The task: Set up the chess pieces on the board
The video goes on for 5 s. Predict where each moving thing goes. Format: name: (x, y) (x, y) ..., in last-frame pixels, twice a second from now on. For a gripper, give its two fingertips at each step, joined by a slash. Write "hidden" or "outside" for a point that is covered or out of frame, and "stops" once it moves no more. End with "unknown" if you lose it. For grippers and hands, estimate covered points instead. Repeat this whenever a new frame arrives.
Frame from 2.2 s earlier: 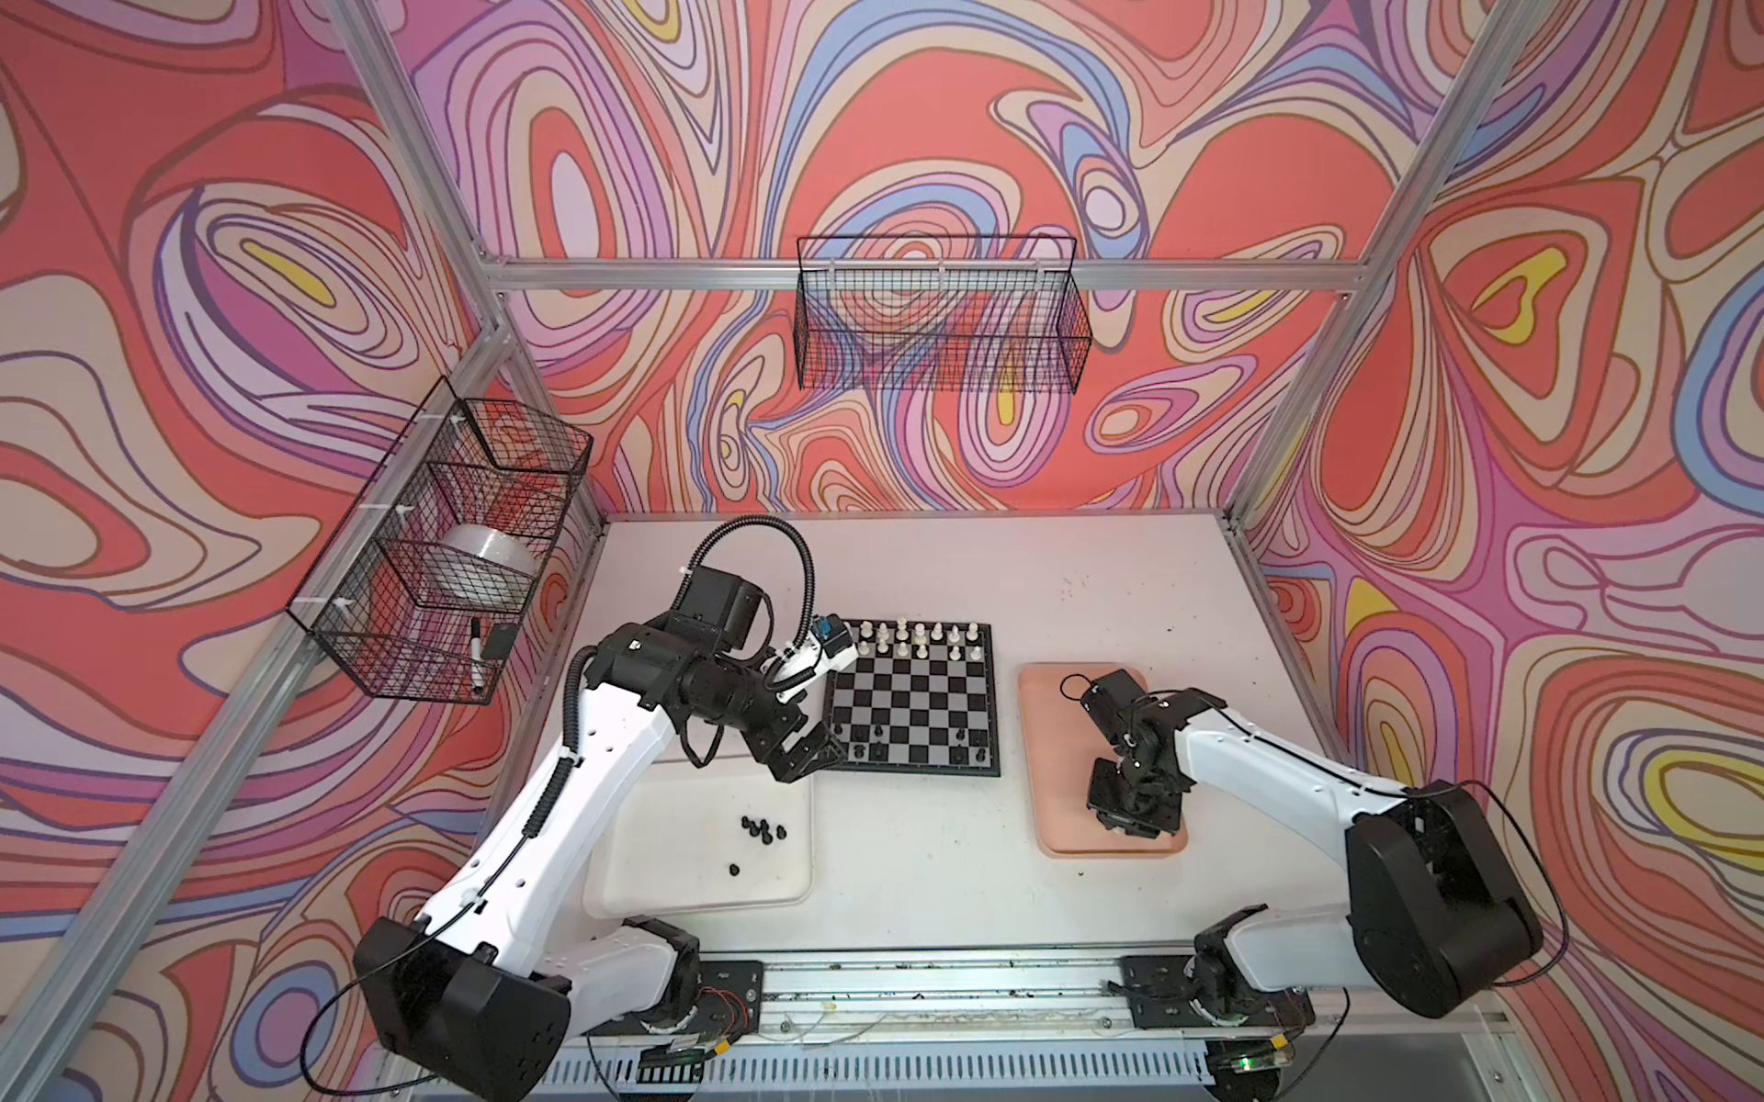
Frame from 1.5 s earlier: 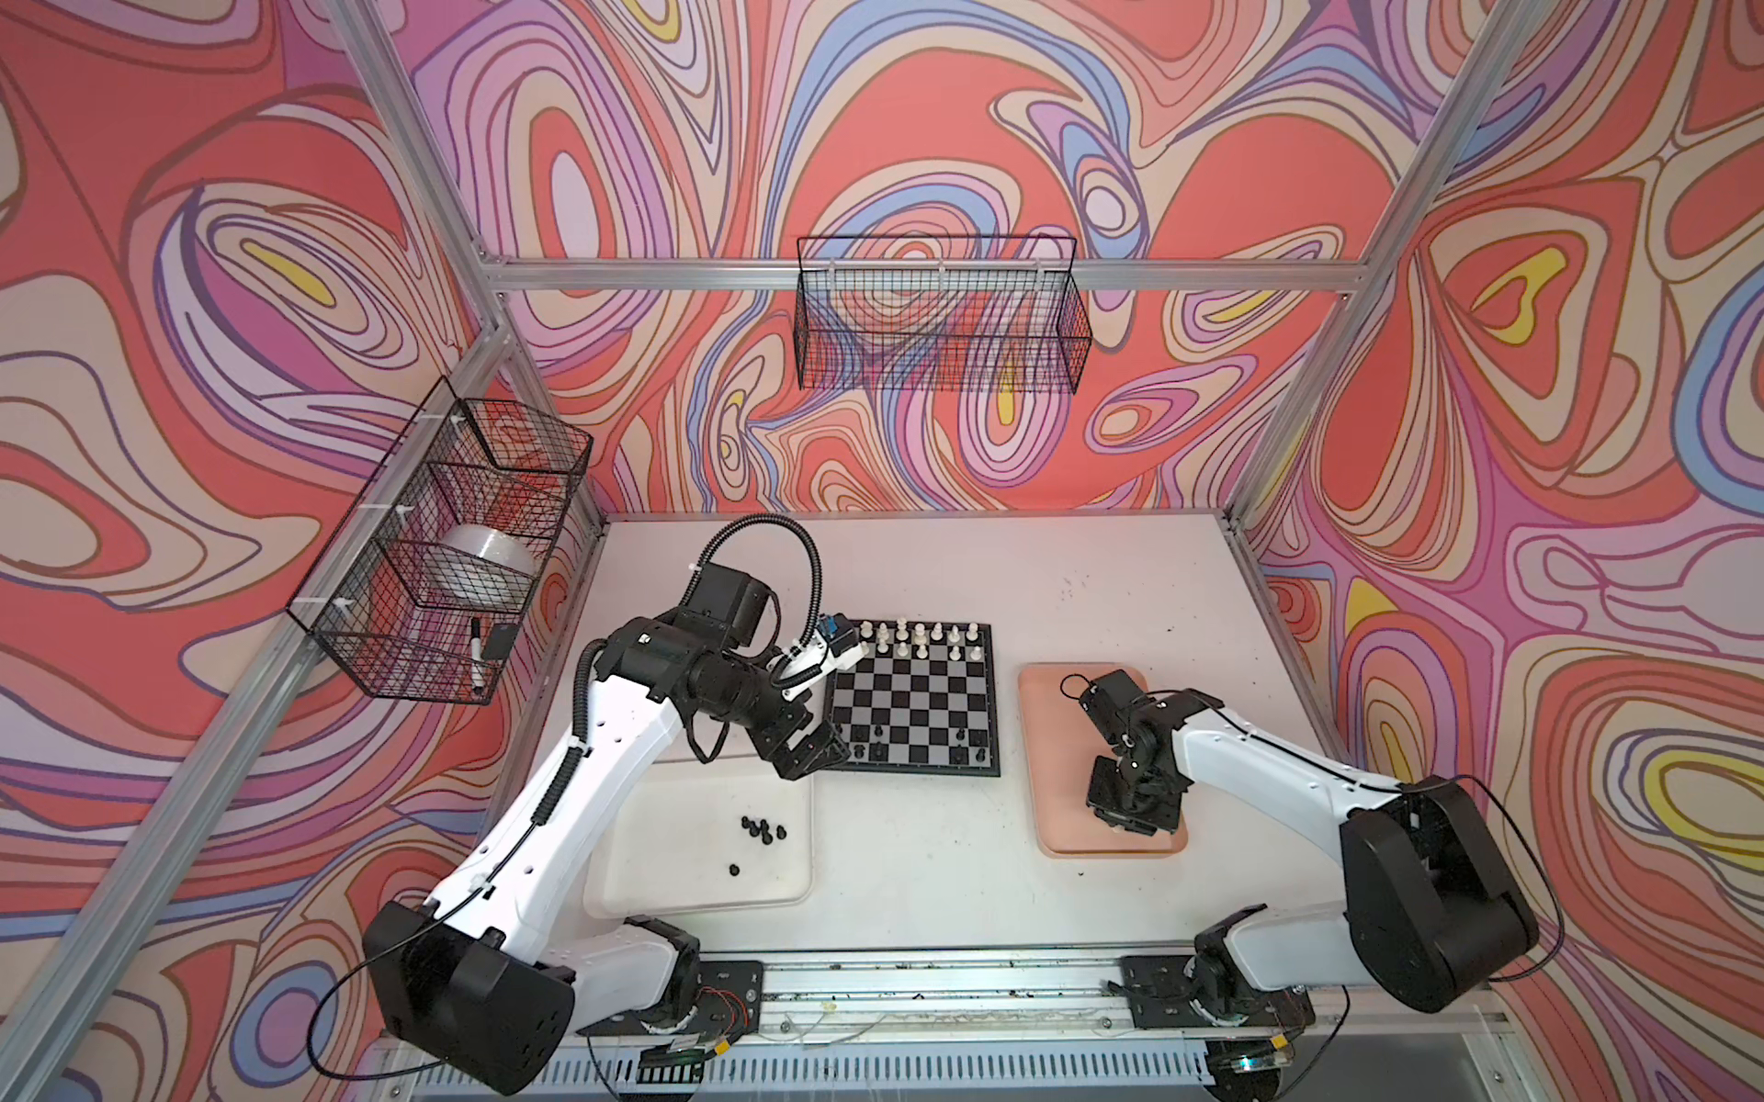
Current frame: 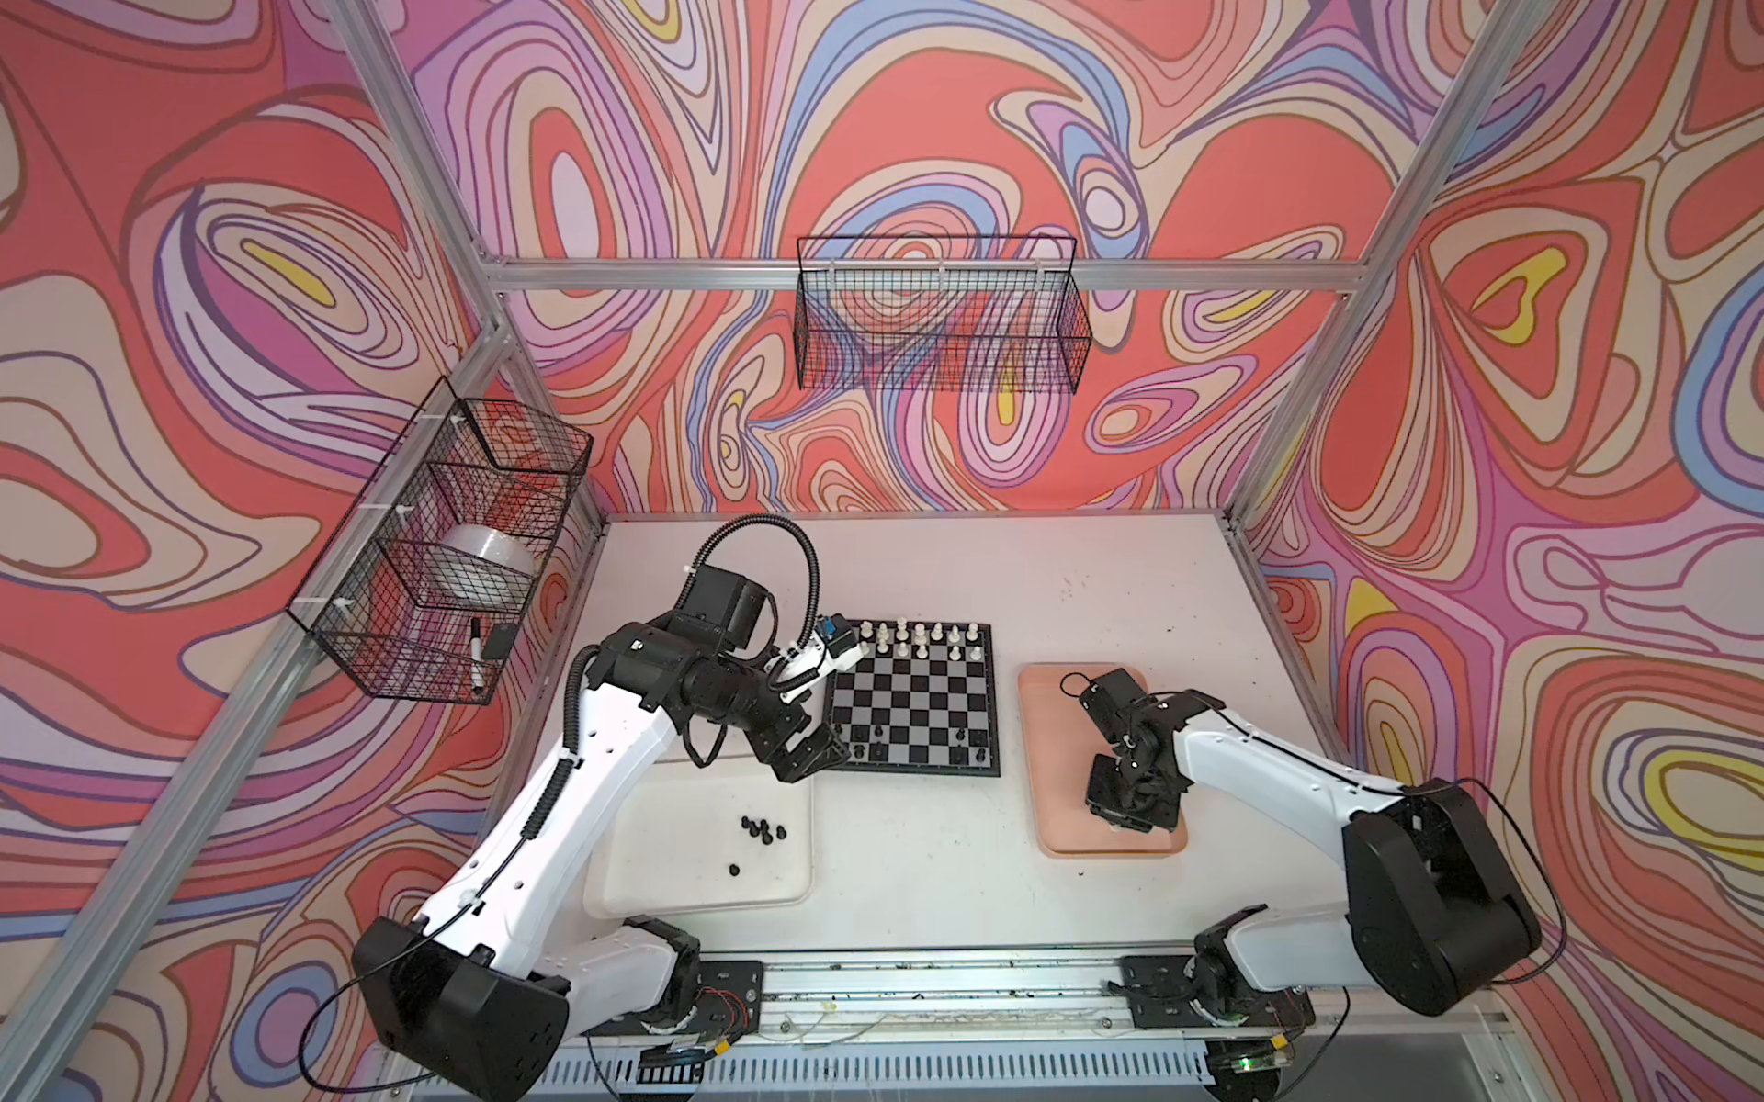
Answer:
robot's right gripper: (1114, 820)/(1120, 822) (1115, 820)/(1118, 821) (1109, 804)/(1111, 805) (1099, 767)/(1102, 767) (1039, 706)/(1041, 706) (988, 670)/(991, 670) (963, 650)/(965, 650) (947, 647)/(950, 647) stops

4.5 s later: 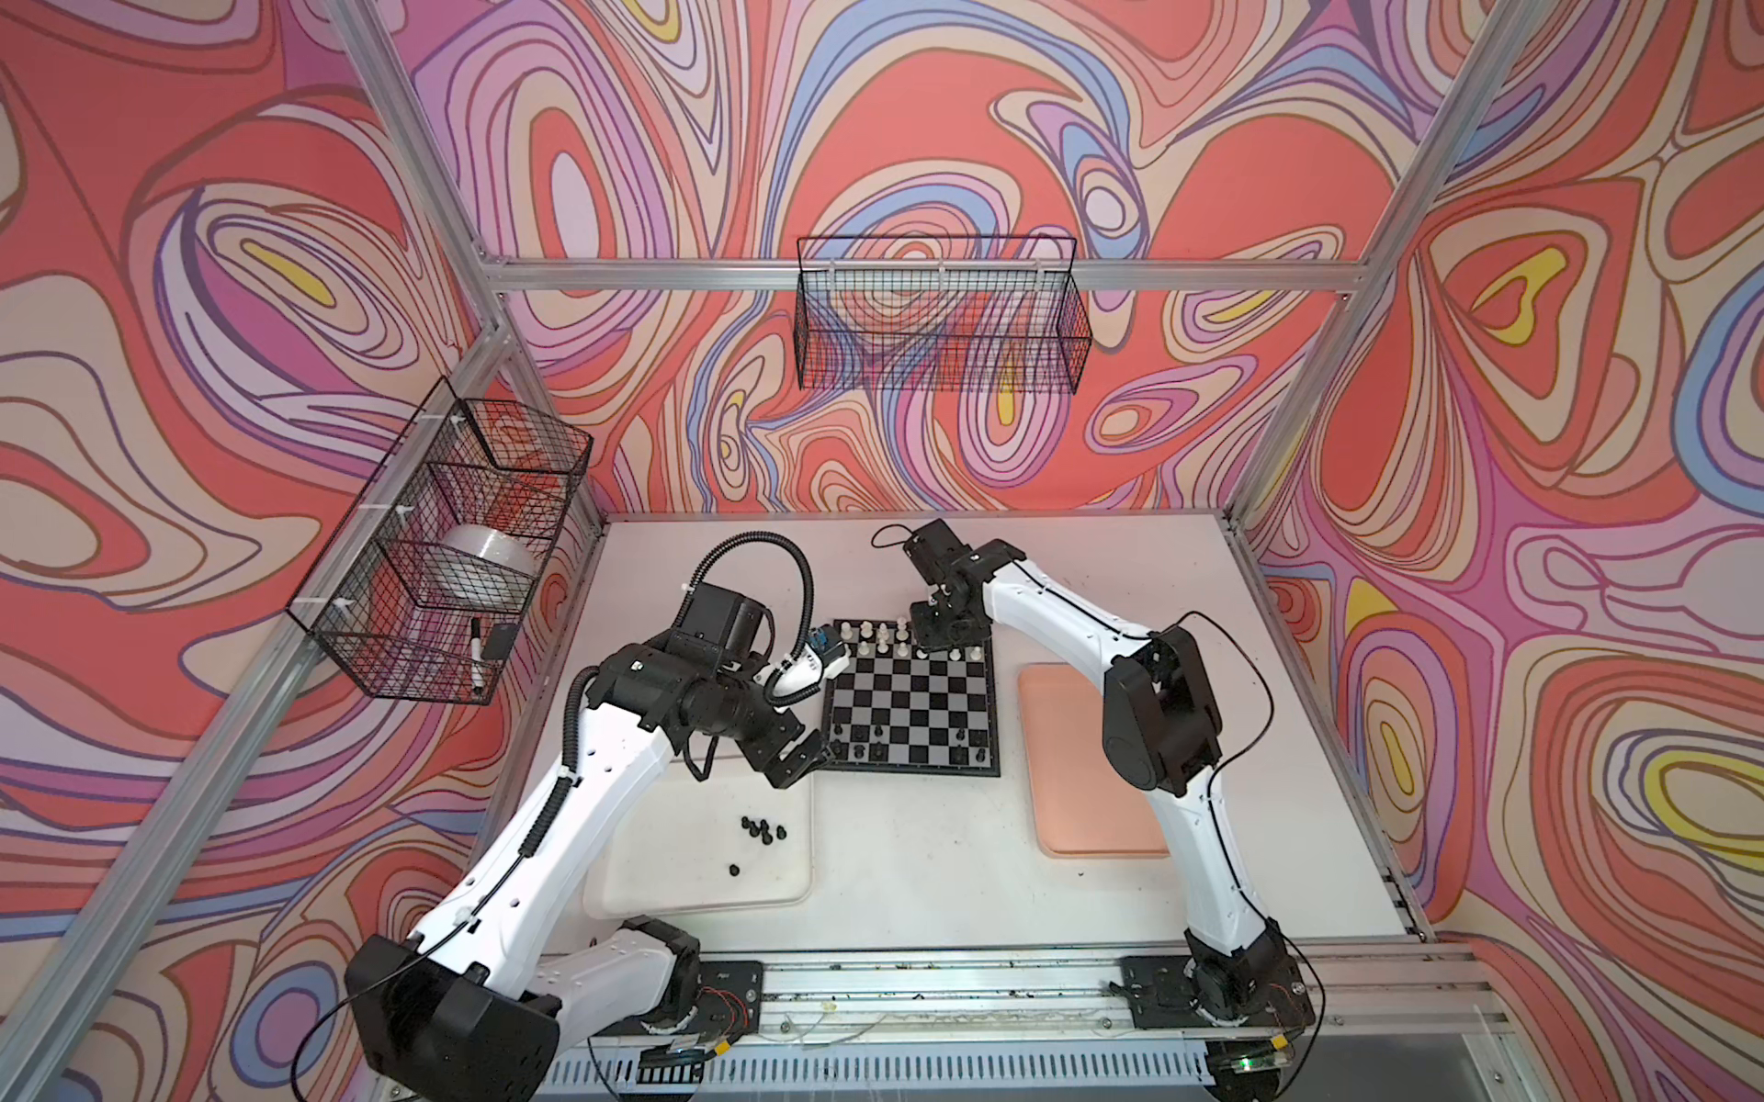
robot's right gripper: (936, 642)/(938, 641) (936, 645)/(938, 645) (937, 645)/(939, 645) (938, 646)/(940, 646) (937, 647)/(941, 646) (936, 649)/(942, 648) (935, 649)/(944, 647) (934, 649)/(945, 646) (932, 644)/(942, 642) (948, 636)/(959, 634) (1012, 710)/(1021, 708)

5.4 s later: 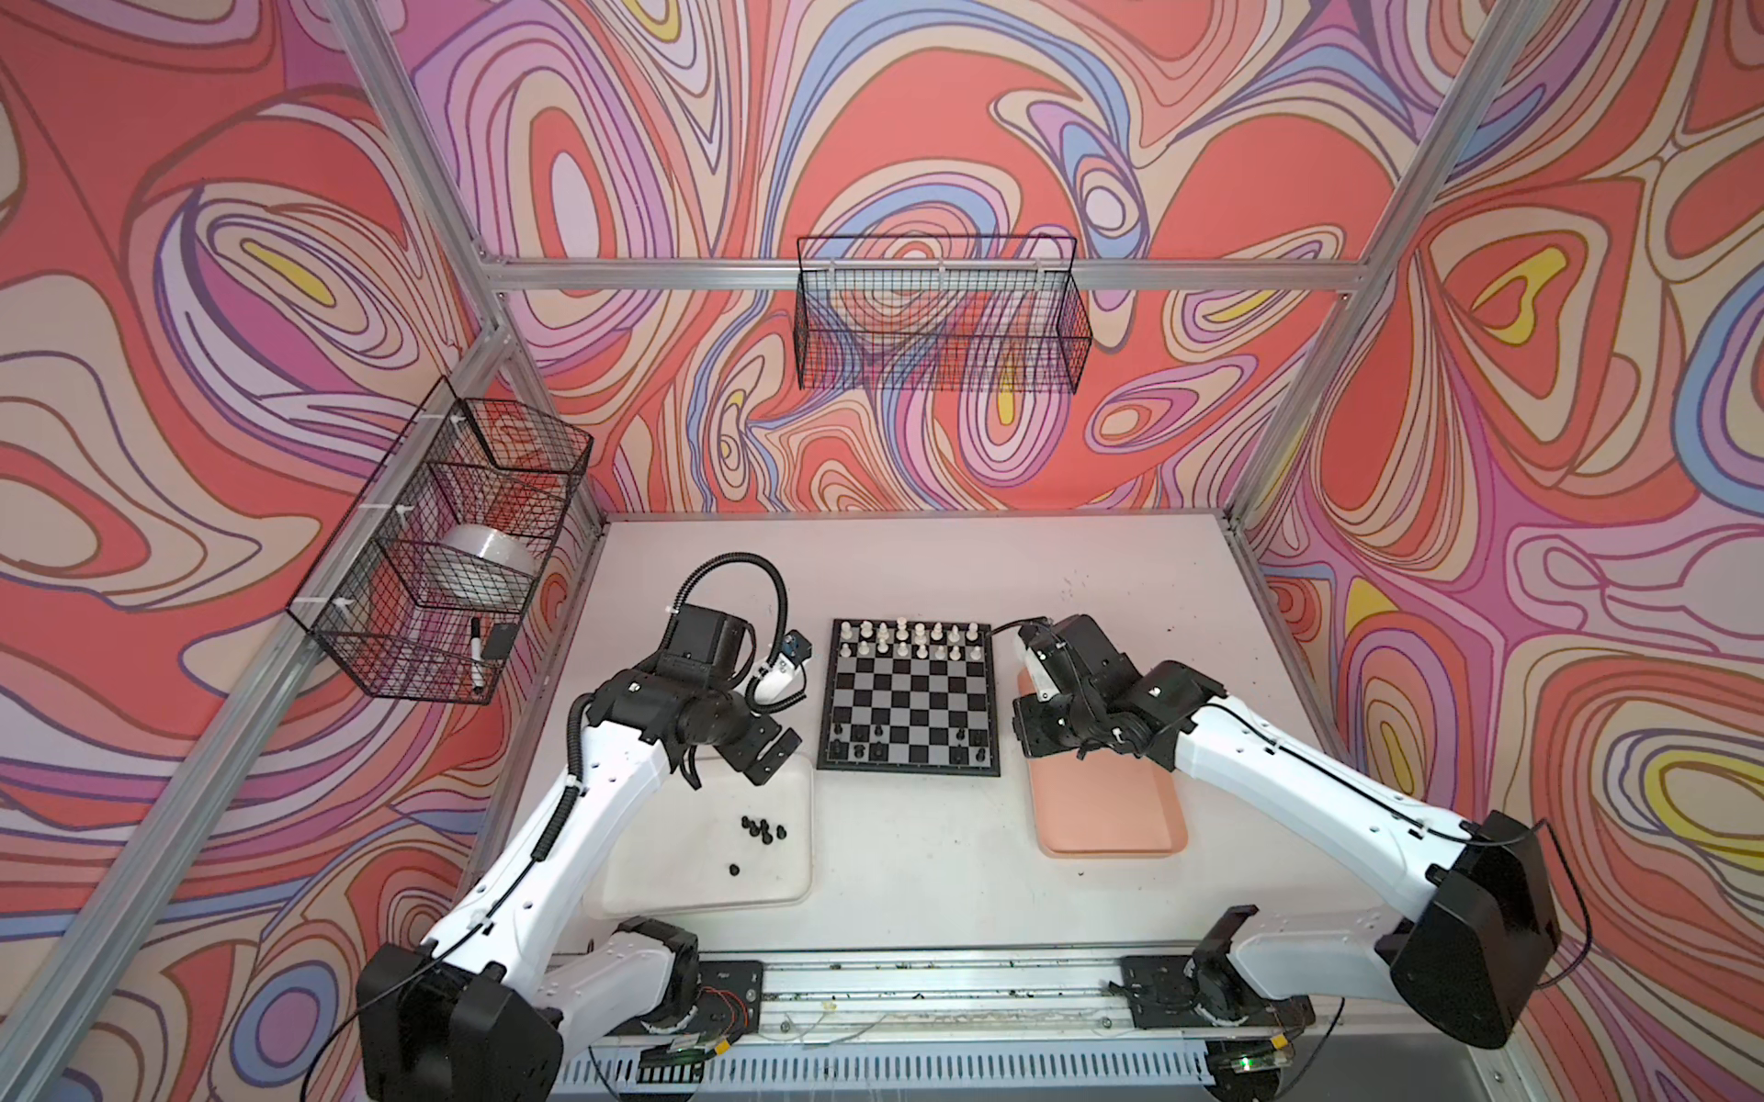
robot's left gripper: (740, 696)/(791, 749) (702, 720)/(754, 762) (703, 769)/(742, 810) (716, 775)/(753, 824) (726, 780)/(750, 827) (741, 794)/(754, 834) (749, 801)/(757, 829) (749, 813)/(755, 836) stops
robot's right gripper: (1015, 726)/(1024, 724) (1009, 718)/(1017, 716) (980, 708)/(988, 706) (966, 695)/(974, 693) (973, 699)/(981, 697) (964, 713)/(972, 711) stops

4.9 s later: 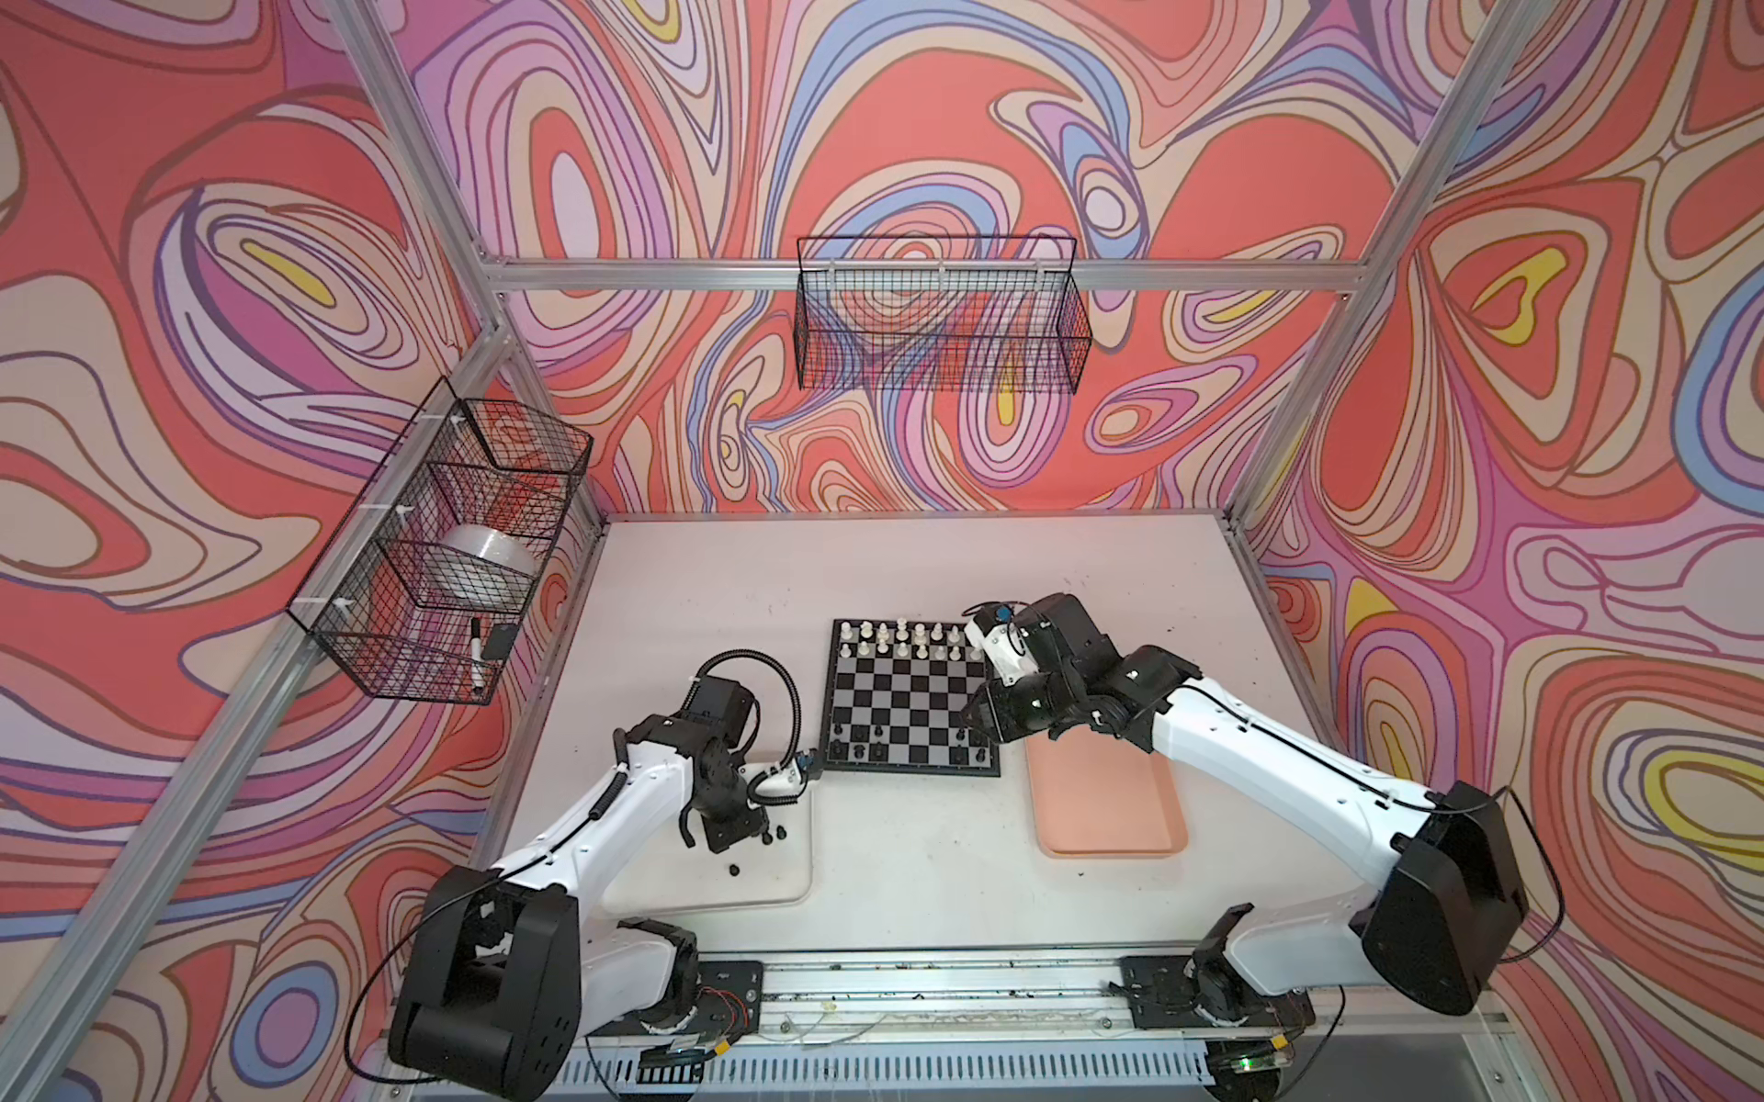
robot's left gripper: (753, 819)/(756, 829) (753, 821)/(754, 826) (749, 823)/(751, 828) (743, 814)/(745, 819) (755, 778)/(757, 783) (823, 741)/(823, 746) (884, 743)/(884, 748) (900, 741)/(900, 745) stops
robot's right gripper: (962, 717)/(969, 715) (961, 718)/(968, 716) (959, 716)/(966, 714) (958, 716)/(965, 714) (958, 716)/(965, 714) (982, 729)/(990, 726) (1018, 737)/(1026, 735) (1034, 749)/(1043, 747) stops

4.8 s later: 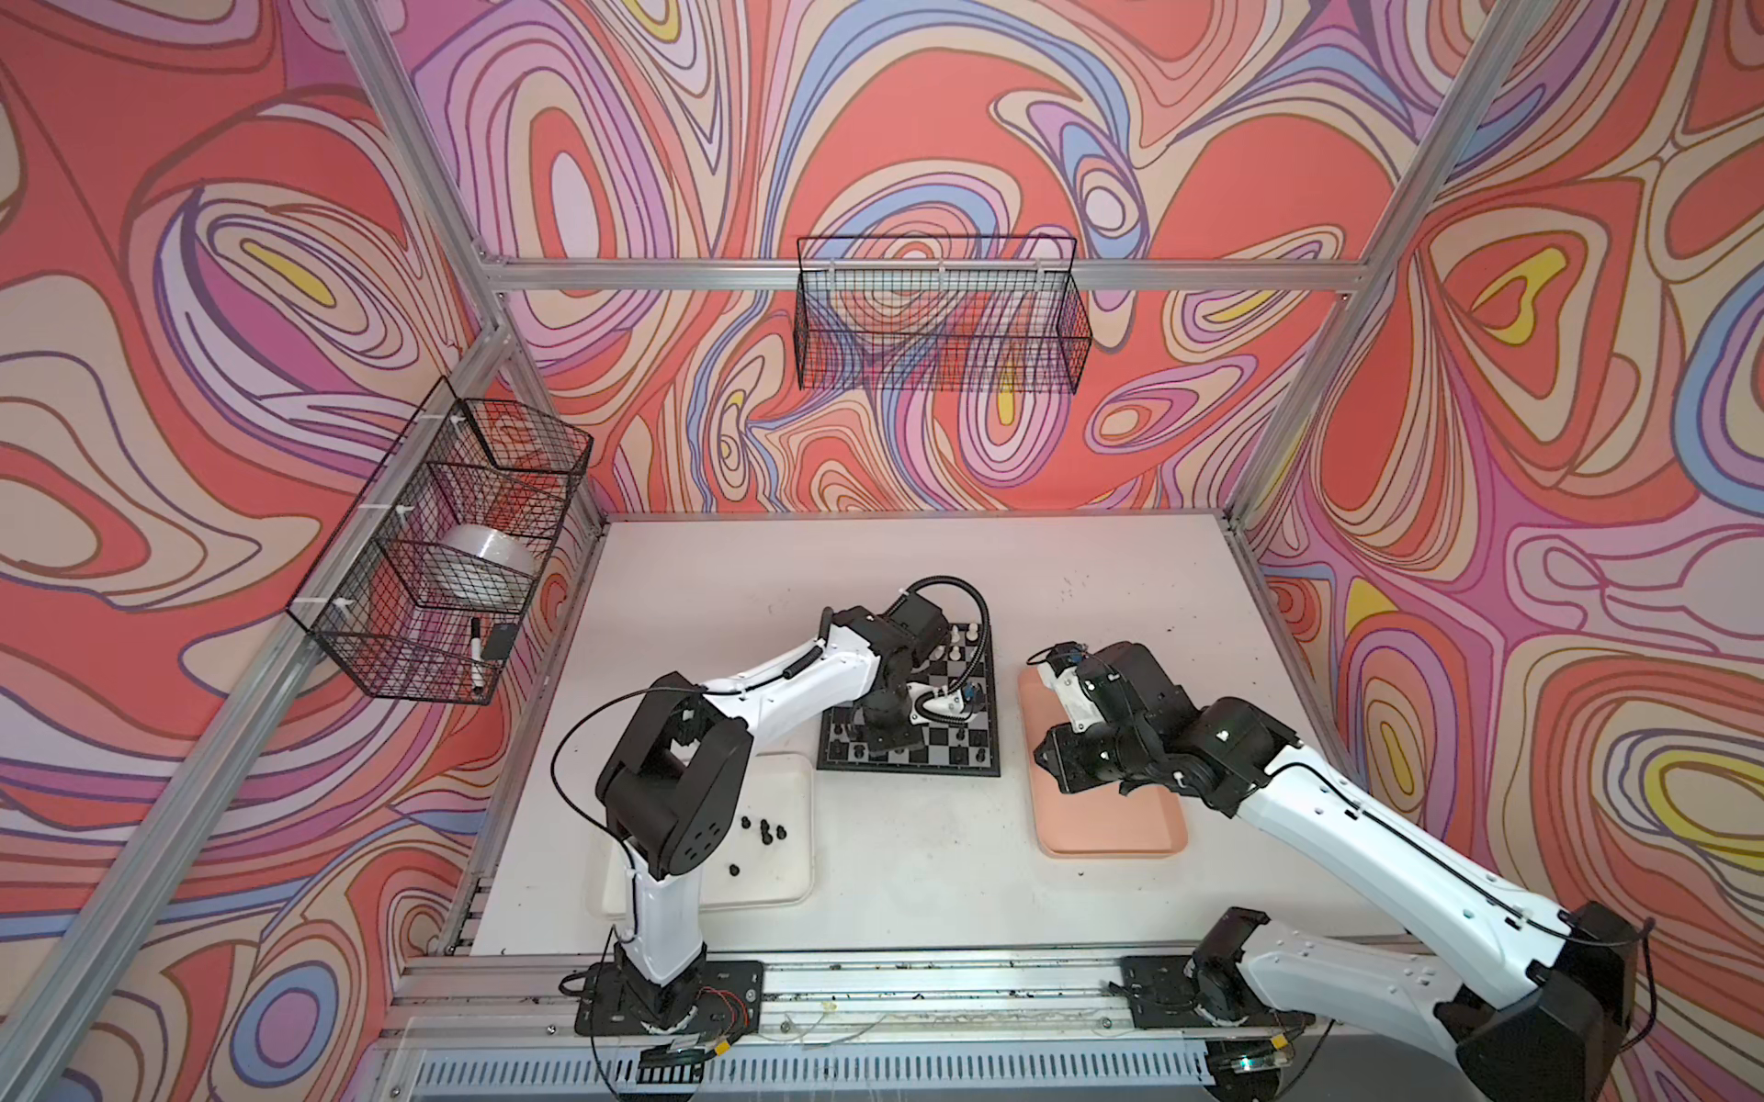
robot's left gripper: (902, 741)/(903, 746) (903, 742)/(904, 747) (904, 742)/(904, 747) (903, 744)/(903, 748) (903, 743)/(904, 748) (901, 741)/(903, 755) (900, 736)/(904, 760) (898, 731)/(904, 766) (886, 712)/(894, 754) (787, 771)/(797, 810) (757, 823)/(765, 852)
robot's right gripper: (1037, 757)/(1045, 755) (1037, 758)/(1045, 756) (1037, 761)/(1045, 759) (1037, 761)/(1046, 758) (1037, 762)/(1046, 760) (1037, 762)/(1046, 760) (1038, 762)/(1047, 760) (1038, 762)/(1047, 760) (1038, 750)/(1048, 747) (1011, 735)/(1020, 732) (998, 732)/(1006, 730)

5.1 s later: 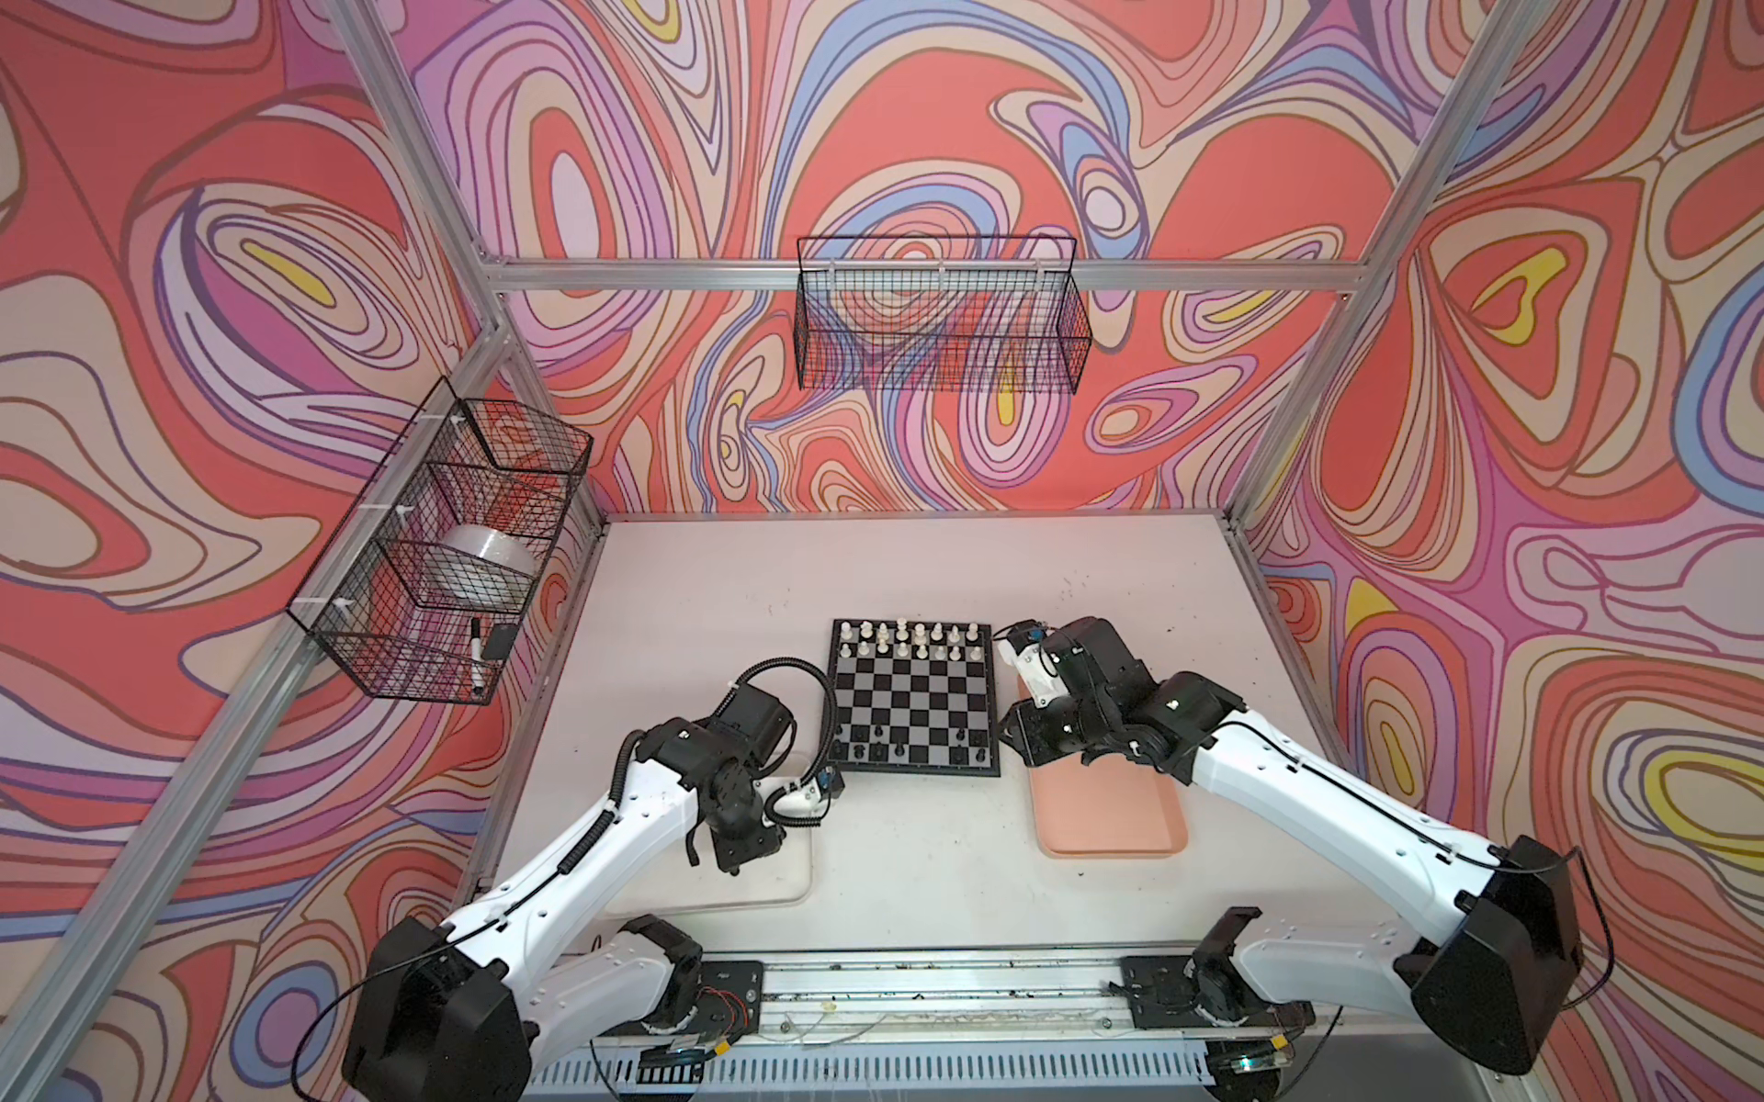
robot's left gripper: (757, 824)/(764, 853) (762, 826)/(769, 853) (762, 827)/(769, 851) (764, 828)/(769, 847) (763, 827)/(768, 845) (763, 825)/(767, 841) (762, 829)/(766, 843) (763, 830)/(766, 839) (763, 830)/(765, 836) (761, 825)/(763, 831) (786, 779)/(788, 785)

